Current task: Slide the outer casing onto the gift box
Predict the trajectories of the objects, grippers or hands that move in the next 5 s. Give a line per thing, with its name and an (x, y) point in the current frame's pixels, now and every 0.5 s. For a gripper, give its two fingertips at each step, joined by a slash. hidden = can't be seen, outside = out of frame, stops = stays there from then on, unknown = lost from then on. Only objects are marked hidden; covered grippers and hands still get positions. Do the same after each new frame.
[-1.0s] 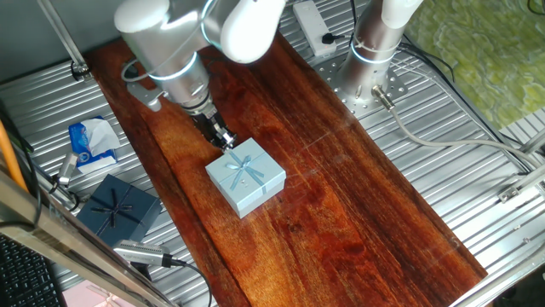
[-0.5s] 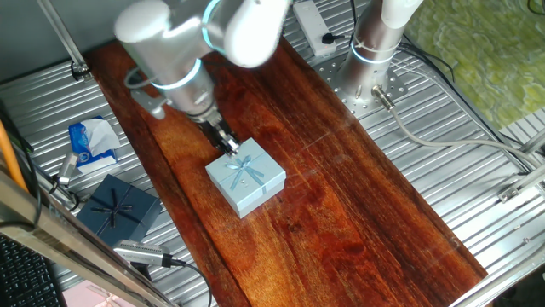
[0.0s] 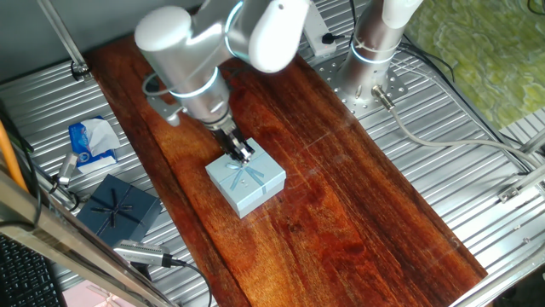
gripper: (247, 165)/(247, 165) (253, 172)/(253, 172) (256, 177)/(256, 177) (258, 182)/(258, 182) (260, 186)/(260, 186) (260, 187)/(260, 187) (260, 189)/(260, 189) (260, 189)/(260, 189) (260, 189)/(260, 189) (262, 184)/(262, 184) (263, 181)/(263, 181)

